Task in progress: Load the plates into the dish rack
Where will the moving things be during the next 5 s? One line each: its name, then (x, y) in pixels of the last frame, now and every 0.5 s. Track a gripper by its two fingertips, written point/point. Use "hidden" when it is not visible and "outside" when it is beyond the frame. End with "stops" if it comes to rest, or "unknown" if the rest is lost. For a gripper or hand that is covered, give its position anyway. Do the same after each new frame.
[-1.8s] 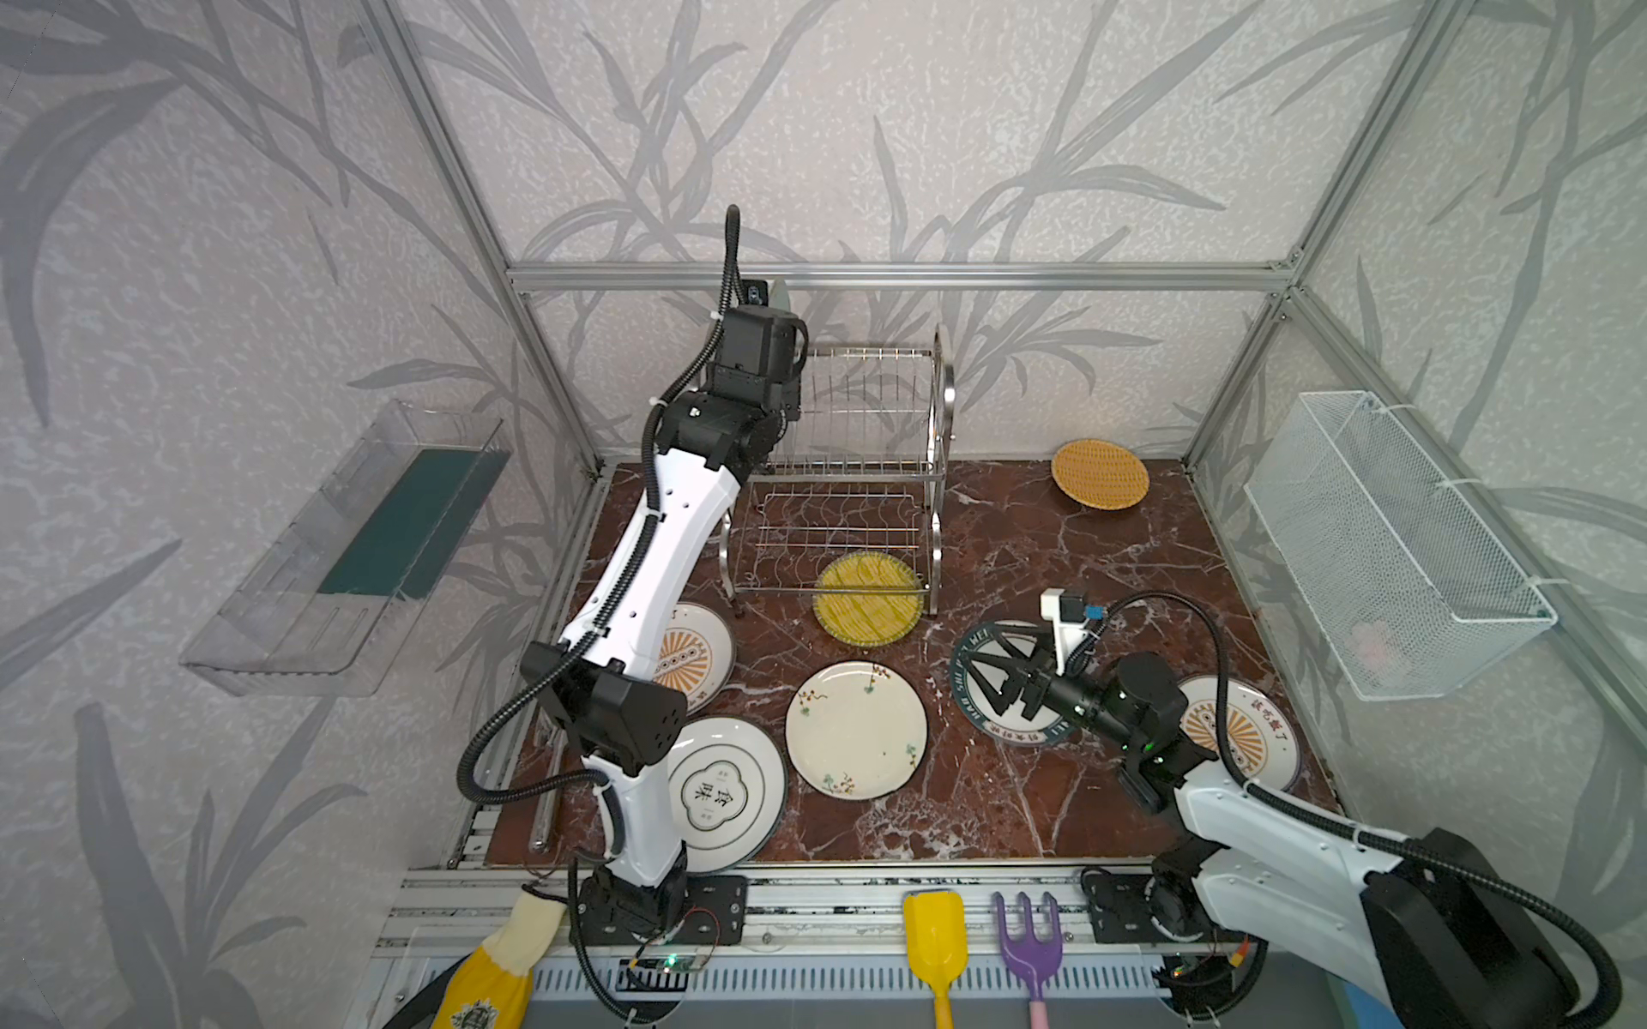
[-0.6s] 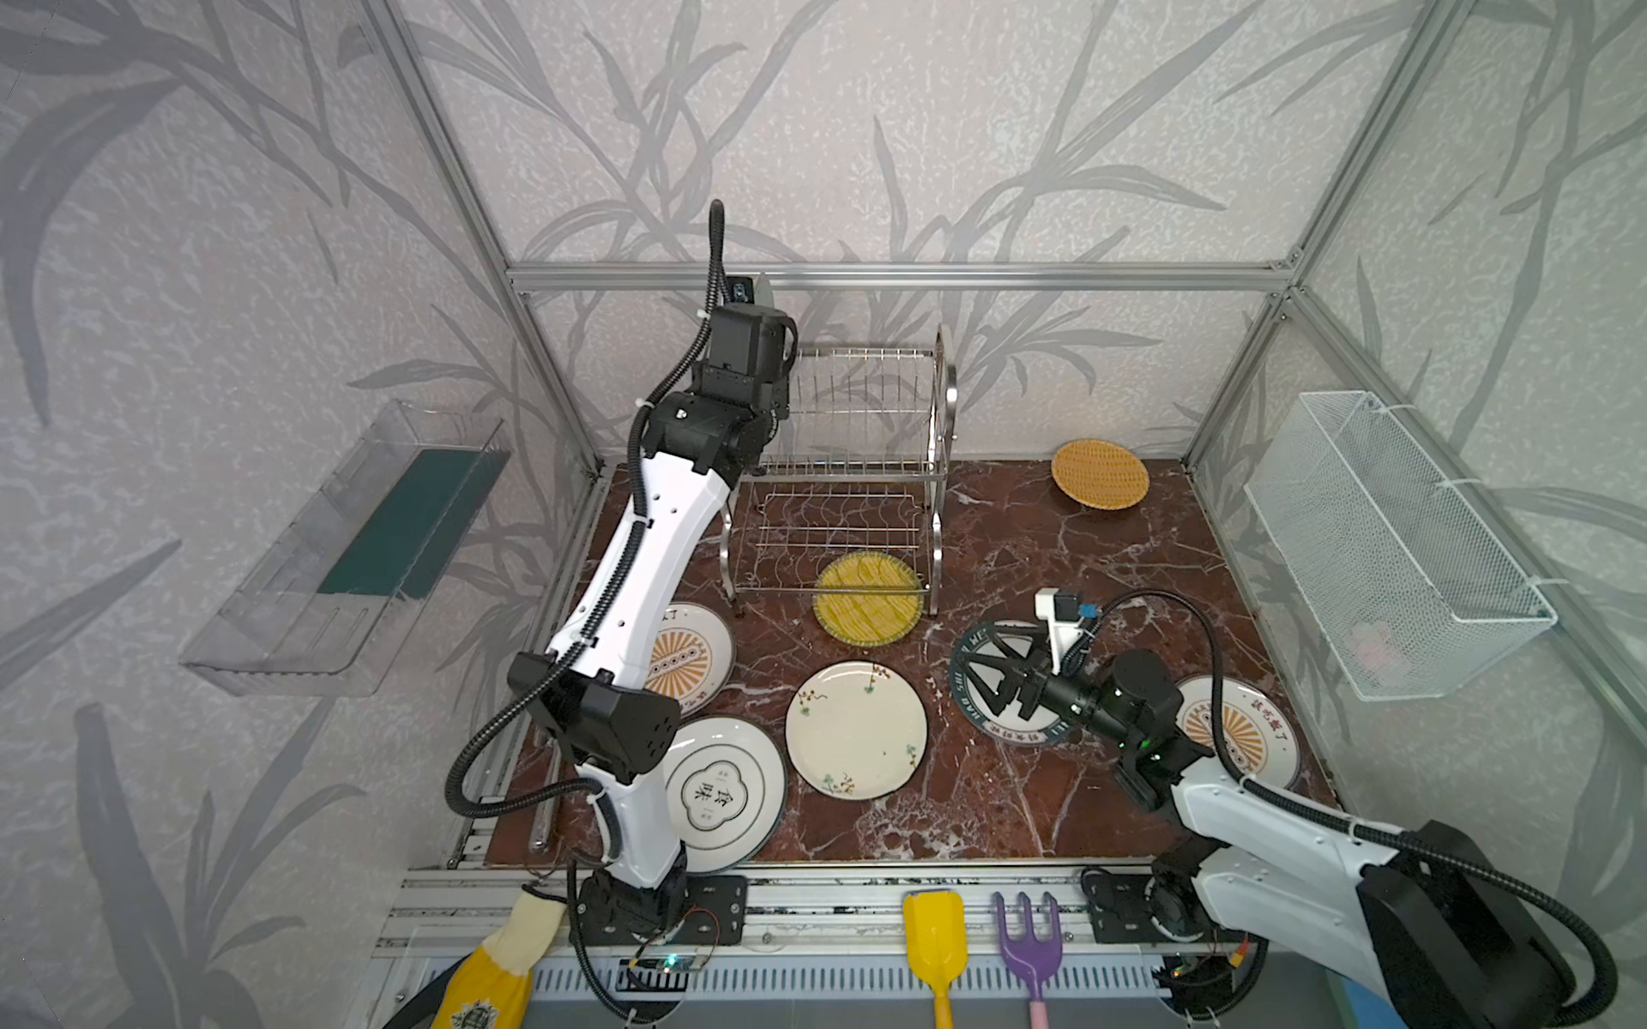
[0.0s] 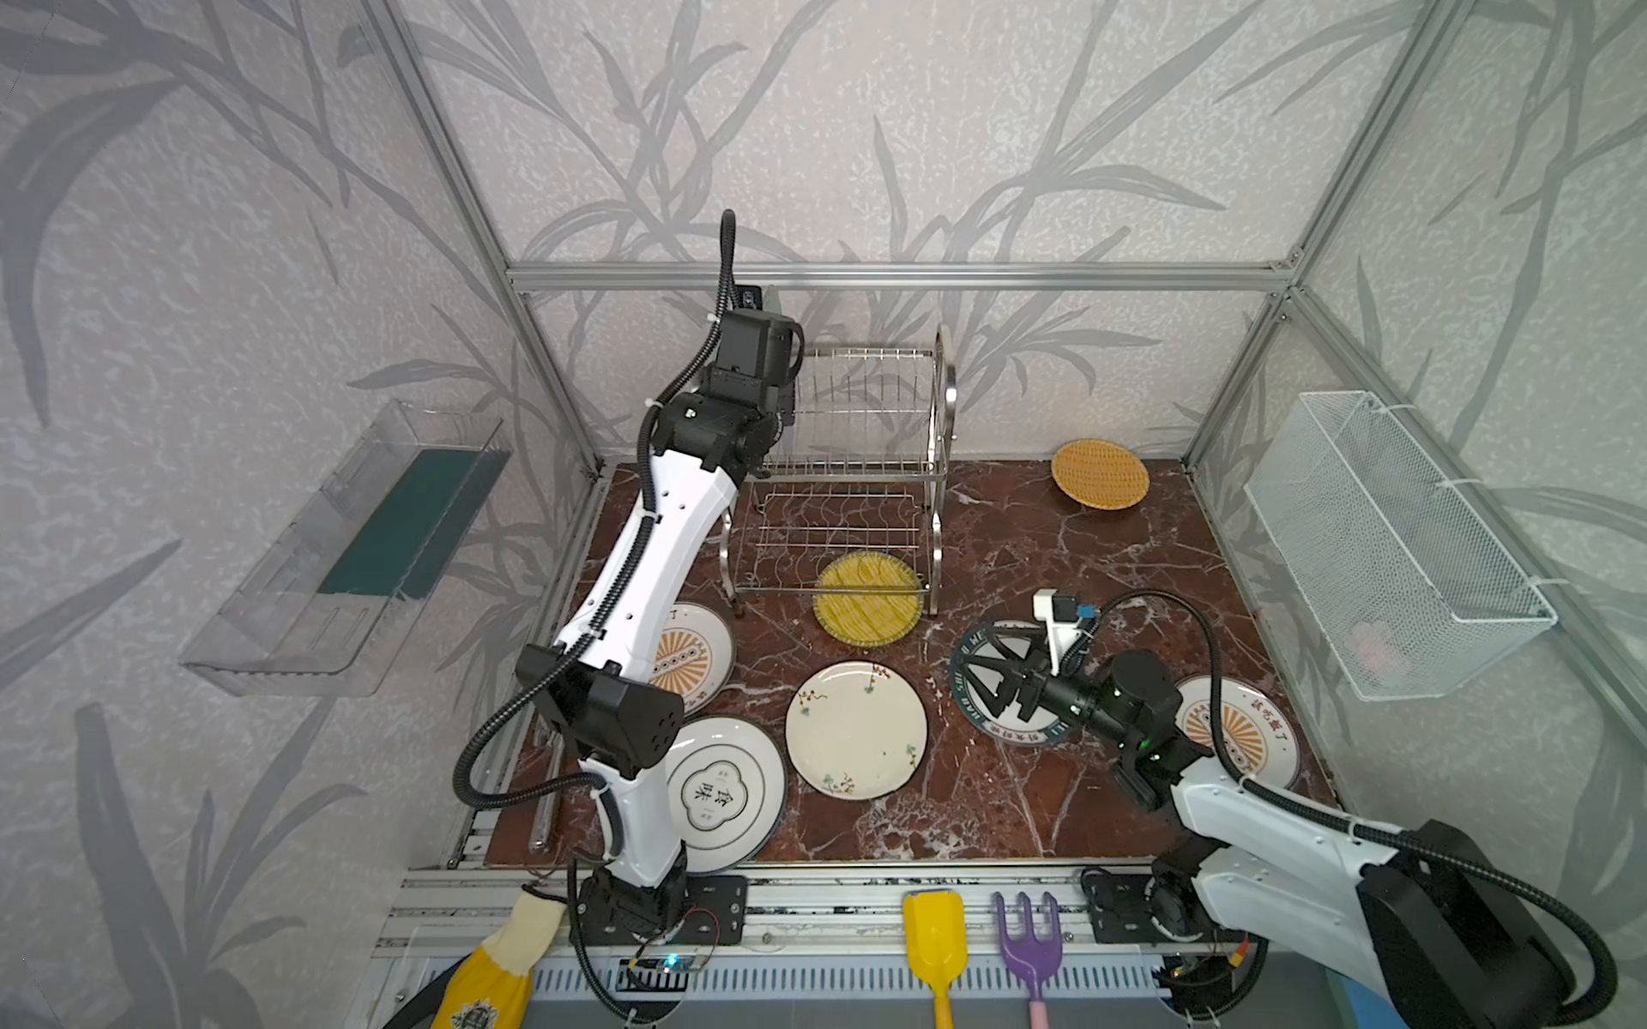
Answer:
robot's left gripper: (740, 375)/(751, 375) (741, 390)/(752, 390) (742, 395)/(753, 395) (740, 397)/(752, 396) (729, 383)/(749, 381) (722, 368)/(761, 363) (706, 360)/(786, 348) (740, 498)/(805, 506) (807, 613)/(849, 620) stops
robot's right gripper: (956, 659)/(983, 633) (955, 660)/(982, 634) (954, 660)/(981, 634) (954, 660)/(981, 634) (953, 662)/(980, 636) (954, 663)/(981, 636) (956, 662)/(984, 633) (959, 657)/(989, 630) (994, 608)/(1035, 604) (1074, 555)/(1106, 596) (1095, 529)/(1104, 564)

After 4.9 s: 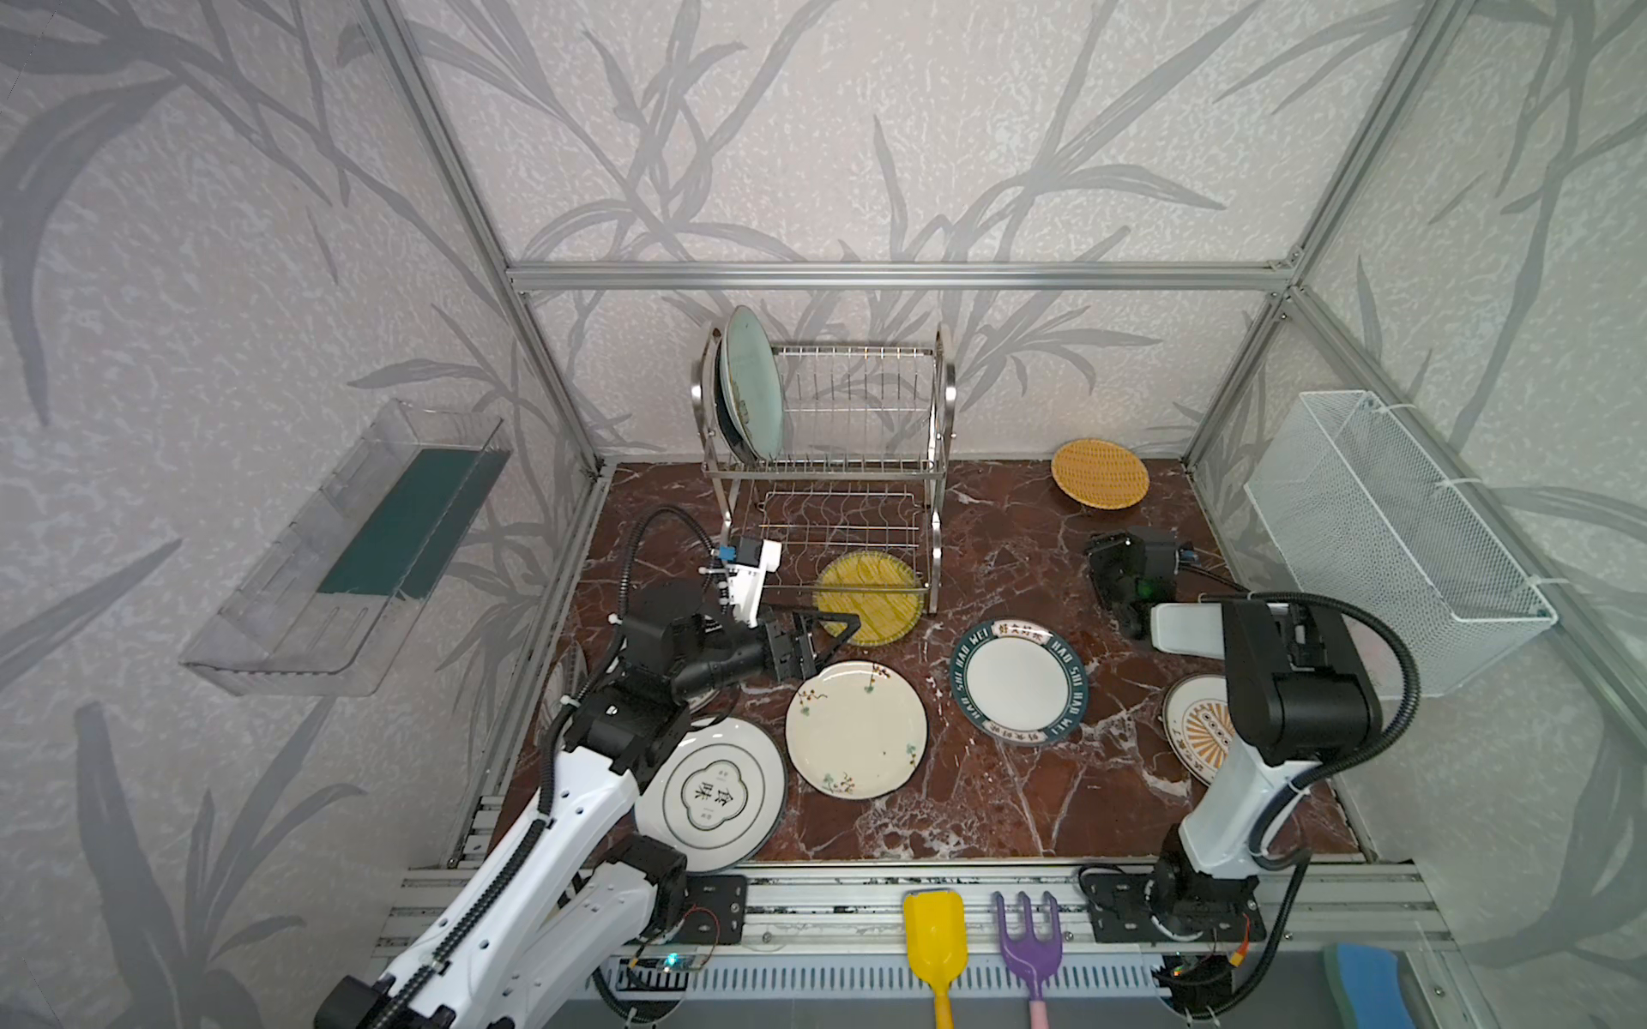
orange woven plate: (1099, 473) (1099, 473) (1099, 473) (1099, 473) (1097, 472) (1095, 483) (1096, 504) (1096, 531) (1037, 590) (1004, 606) (997, 606)
robot's left gripper: (819, 613)/(856, 621) (821, 611)/(857, 620) (822, 611)/(858, 621) (821, 609)/(856, 618) (820, 608)/(855, 617) (820, 608)/(855, 616) (817, 606)/(852, 614) (813, 604)/(849, 610) (804, 608)/(843, 613) (866, 643)/(909, 647) (941, 666)/(977, 660)
robot's right gripper: (1093, 534)/(1104, 571) (1111, 511)/(1114, 544) (1115, 497)/(1117, 525) (1109, 494)/(1110, 513) (1107, 499)/(1107, 506) (1107, 503)/(1107, 508) (1117, 511)/(1117, 516) (1122, 563)/(1123, 568) (1079, 618)/(1081, 622) (1042, 629)/(1044, 632) (1037, 632)/(1038, 635)

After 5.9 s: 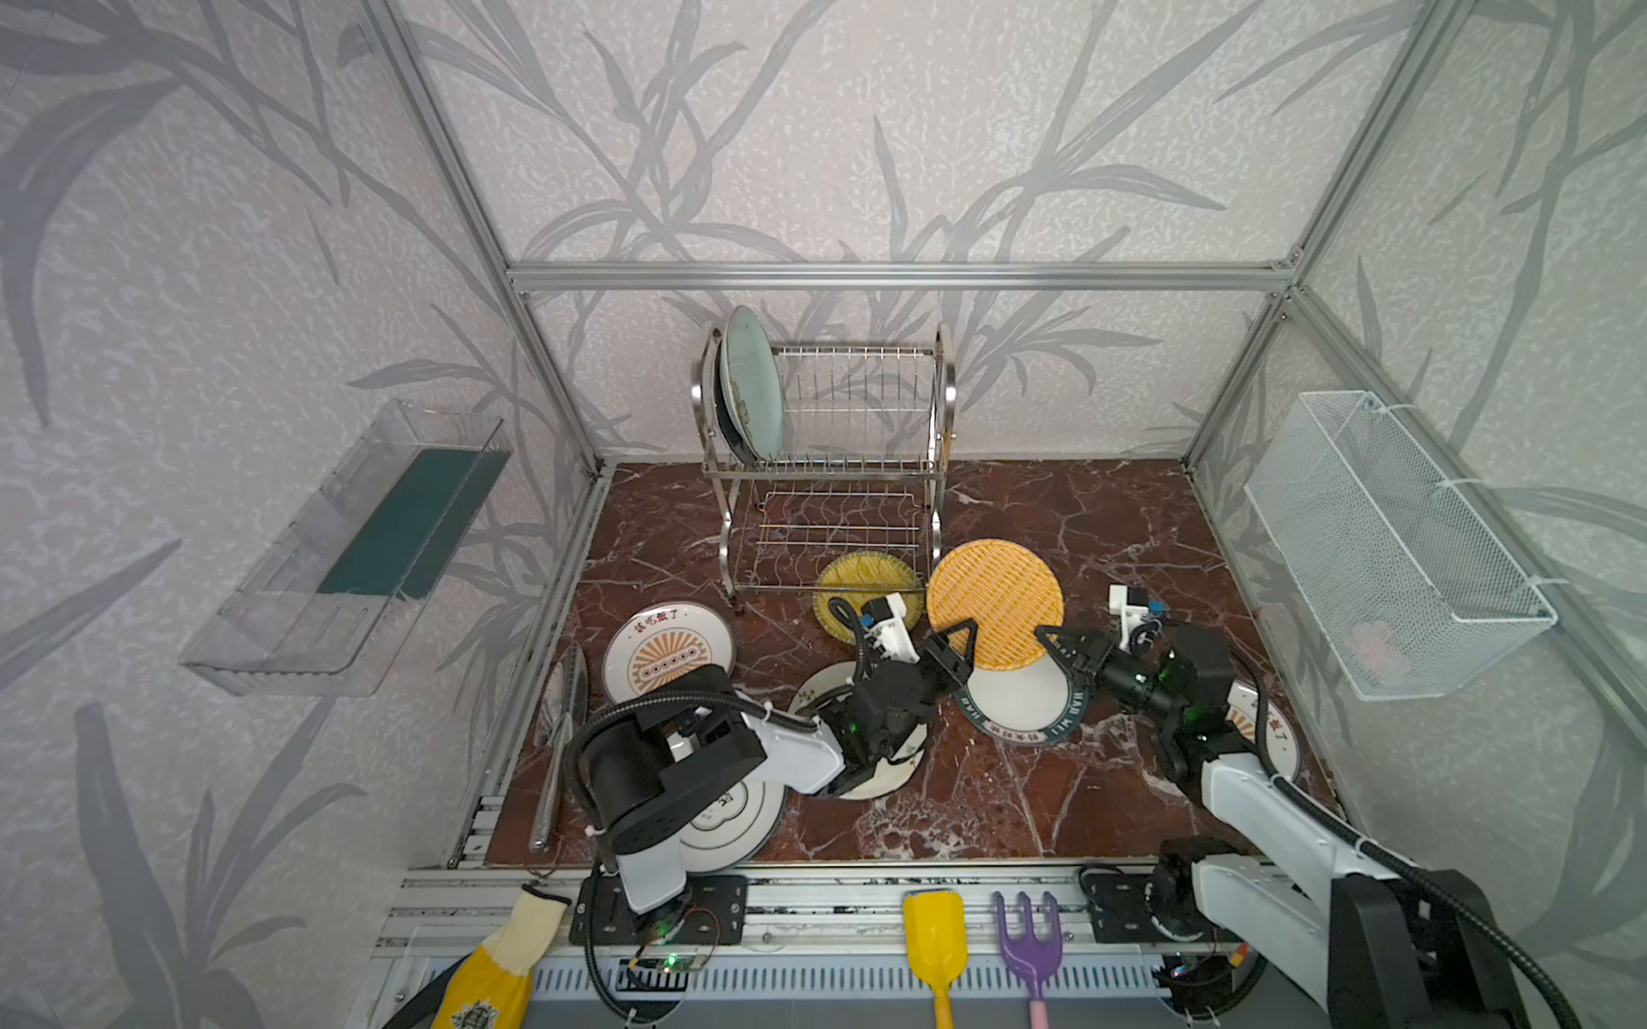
orange woven plate: (993, 605) (973, 599) (952, 594) (932, 589) (881, 462) (821, 348) (793, 334) (783, 347) (780, 364) (777, 373) (773, 380)
robot's left gripper: (960, 631)/(974, 623) (969, 620)/(970, 619) (948, 634)/(950, 632) (894, 598)/(897, 598) (836, 478)/(841, 478) (780, 363)/(784, 363) (755, 345)/(760, 345) (760, 355)/(764, 355) (758, 362)/(762, 362) (762, 372)/(766, 372) (761, 376)/(765, 376)
robot's right gripper: (1037, 630)/(1038, 633) (1037, 631)/(1038, 633) (1037, 618)/(1046, 642) (1041, 624)/(1056, 644) (1023, 635)/(1040, 628) (1013, 671)/(1042, 630) (986, 680)/(1018, 636) stops

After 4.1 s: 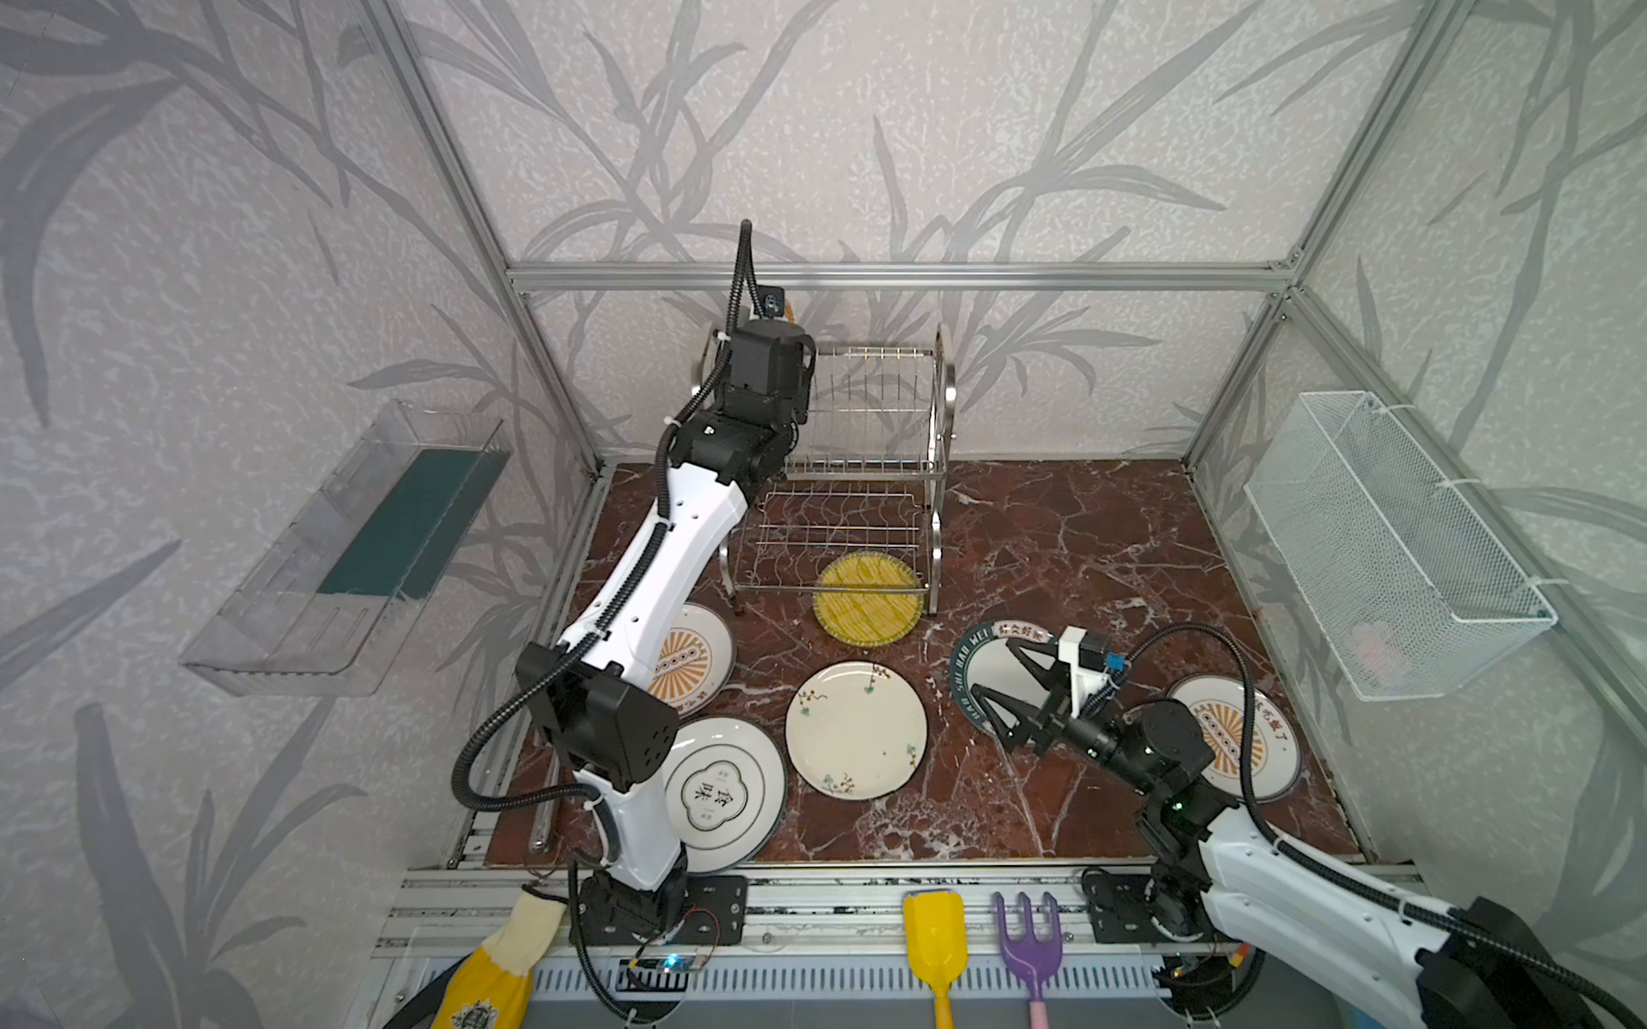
robot's left gripper: (759, 364)/(763, 364) (762, 374)/(766, 375) (762, 377)/(765, 377) (767, 379)/(776, 380) (761, 377)/(790, 378) (737, 349)/(800, 347) (769, 356)/(835, 350) (764, 595)/(821, 604) (782, 676)/(832, 684) stops
robot's right gripper: (973, 686)/(1007, 642) (973, 686)/(1008, 642) (974, 684)/(1009, 644) (975, 682)/(1011, 643) (975, 682)/(1012, 643) (977, 680)/(1014, 642) (985, 671)/(1026, 637) (997, 653)/(1048, 635) (1062, 662)/(1109, 684) (1058, 673)/(1100, 699) (1054, 682)/(1075, 696)

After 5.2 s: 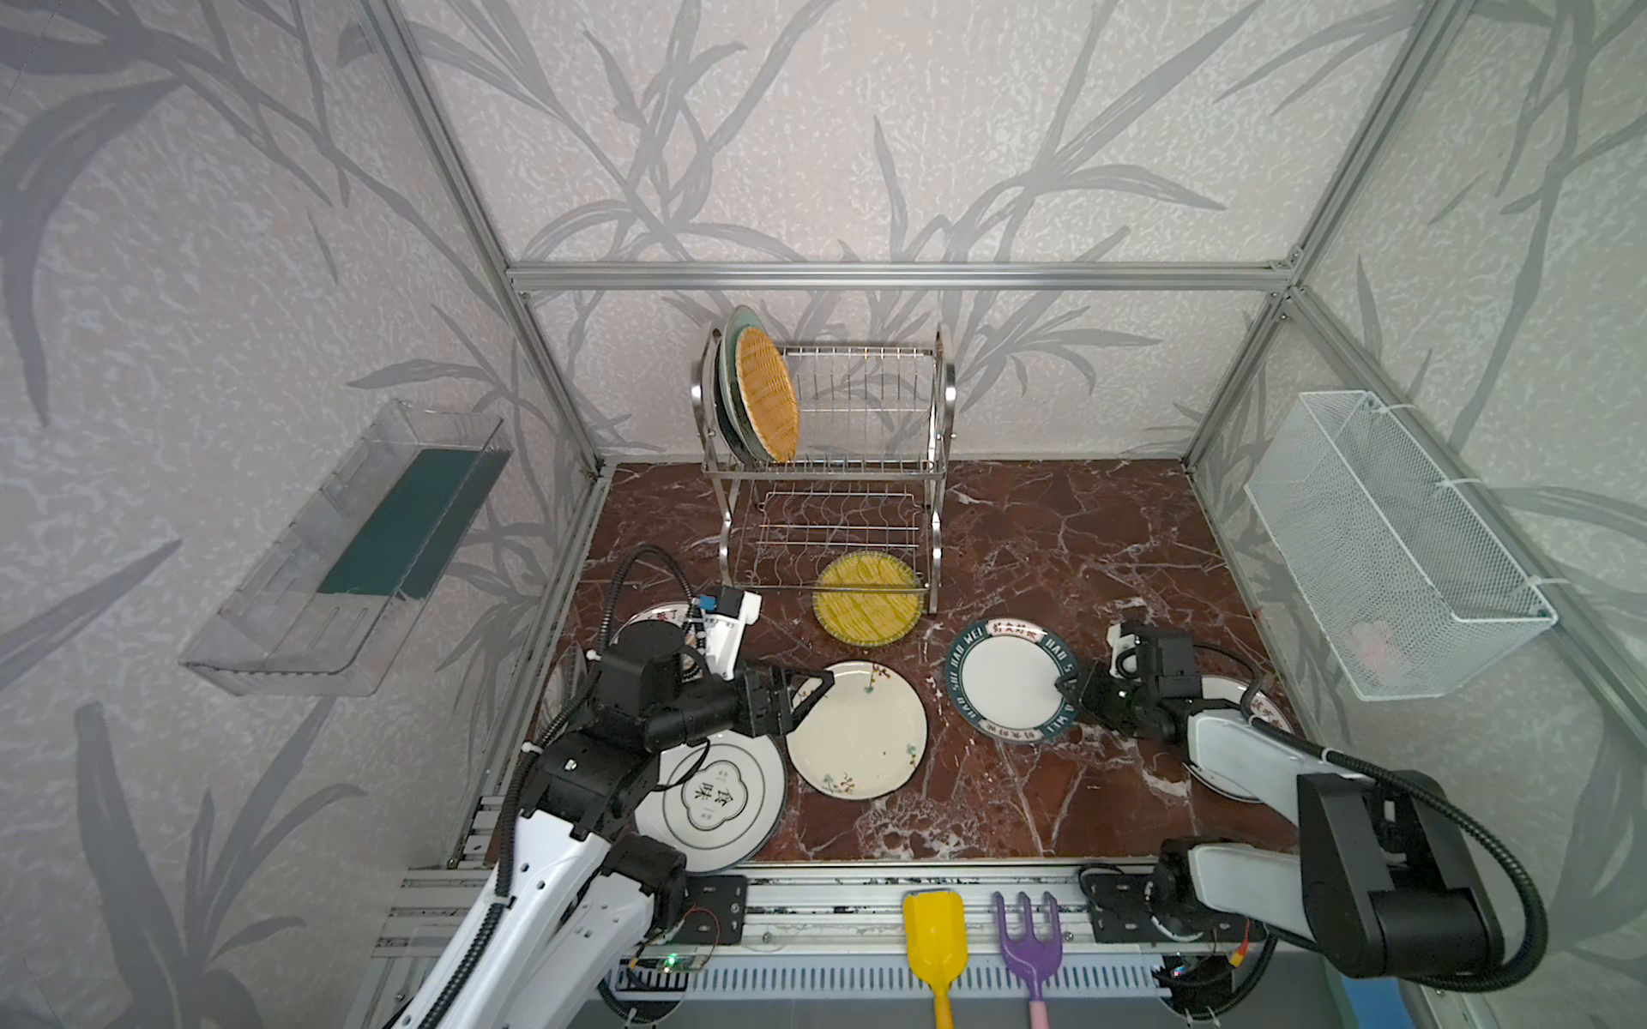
white plate with green lettered rim: (1011, 679) (1009, 669) (1029, 659) (1045, 630) (1022, 635) (1022, 632) (1022, 630) (1011, 636) (963, 648) (854, 551) (847, 383)
robot's left gripper: (787, 669)/(831, 678) (785, 668)/(829, 678) (786, 671)/(824, 657) (877, 679)/(911, 656) (950, 656)/(970, 638) (947, 664)/(968, 644) (968, 659)/(978, 647) (974, 653)/(974, 651) (913, 664)/(915, 662) (802, 573)/(805, 572) (798, 412)/(803, 411)
robot's right gripper: (1056, 684)/(1071, 694) (1065, 678)/(1070, 681) (1086, 672)/(1089, 676) (1099, 654)/(1102, 659) (1079, 658)/(1082, 662) (1078, 656)/(1080, 660) (1078, 652)/(1080, 657) (1072, 651)/(1078, 662) (1049, 614)/(1093, 638) (1010, 643)/(1035, 616) (1001, 678)/(1027, 624)

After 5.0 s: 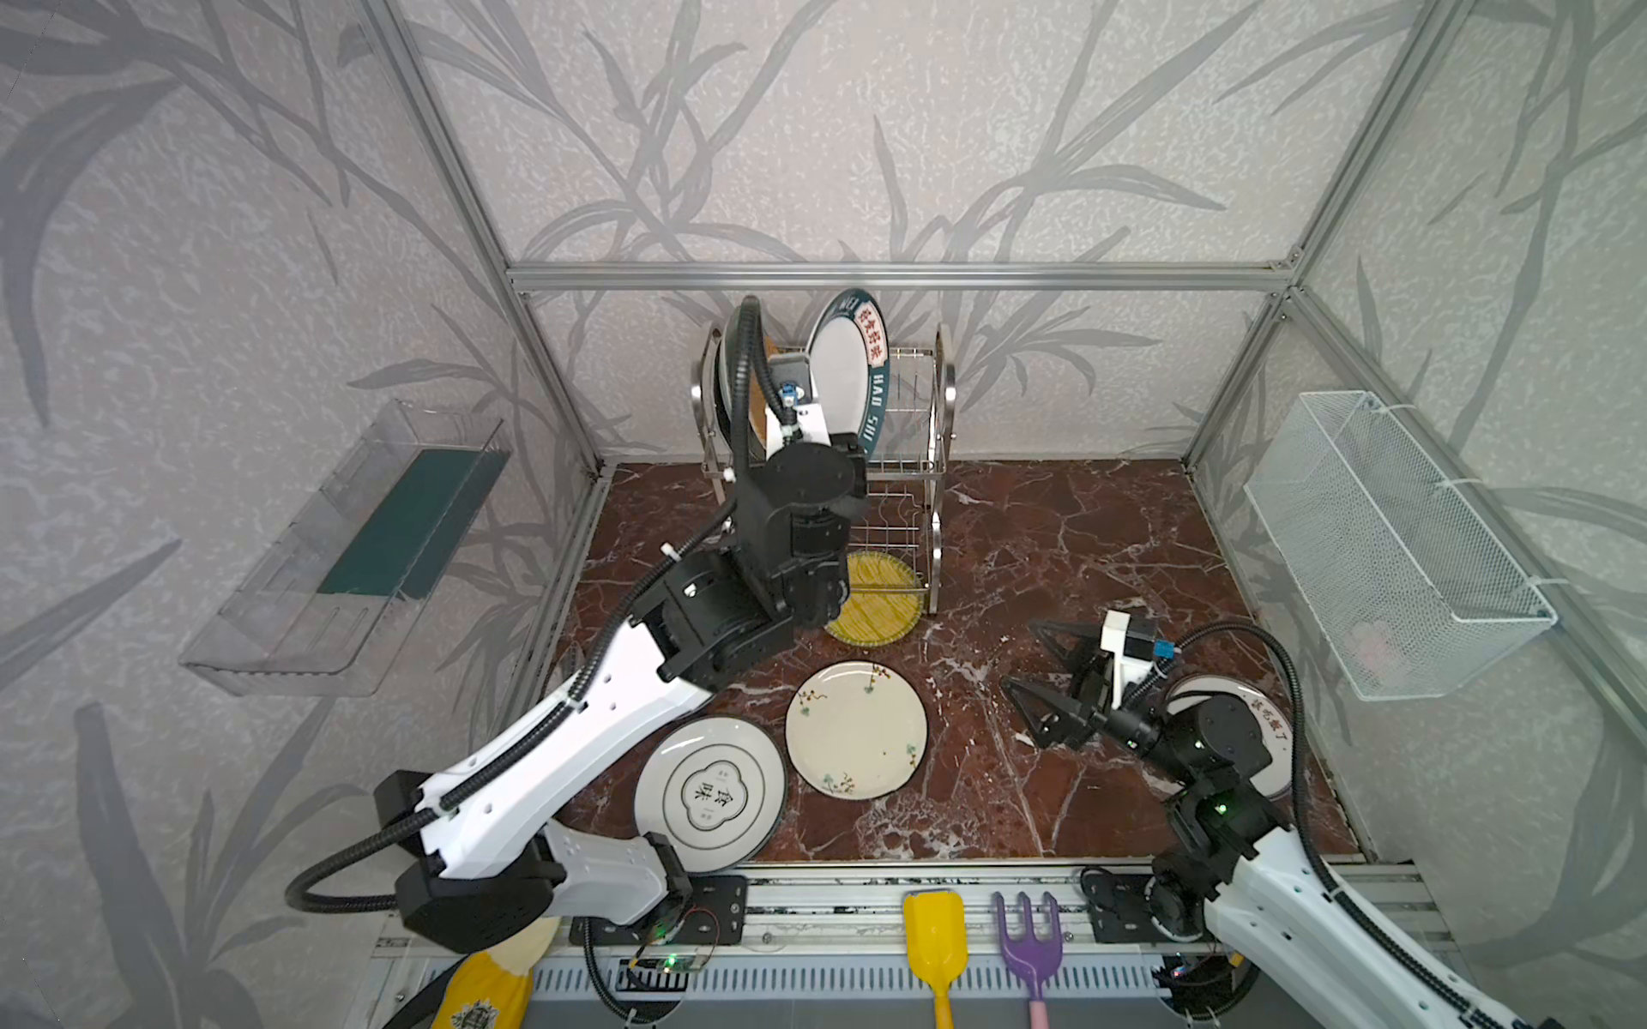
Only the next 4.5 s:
white plate with green lettered rim: (847, 383) (814, 358) (794, 358) (795, 368) (793, 368) (796, 371) (802, 378) stops
robot's left gripper: (798, 412)/(803, 411) (760, 351)/(764, 351) (752, 360)/(755, 360) (768, 367)/(771, 367) (760, 364)/(763, 364) (761, 367)/(764, 366) (768, 377)/(771, 377) (776, 379)/(779, 378) (785, 364)/(789, 364) (790, 375)/(794, 375)
robot's right gripper: (1001, 678)/(1027, 624) (990, 682)/(1016, 629) (974, 688)/(1000, 635) (968, 693)/(994, 639) (963, 697)/(990, 642) stops

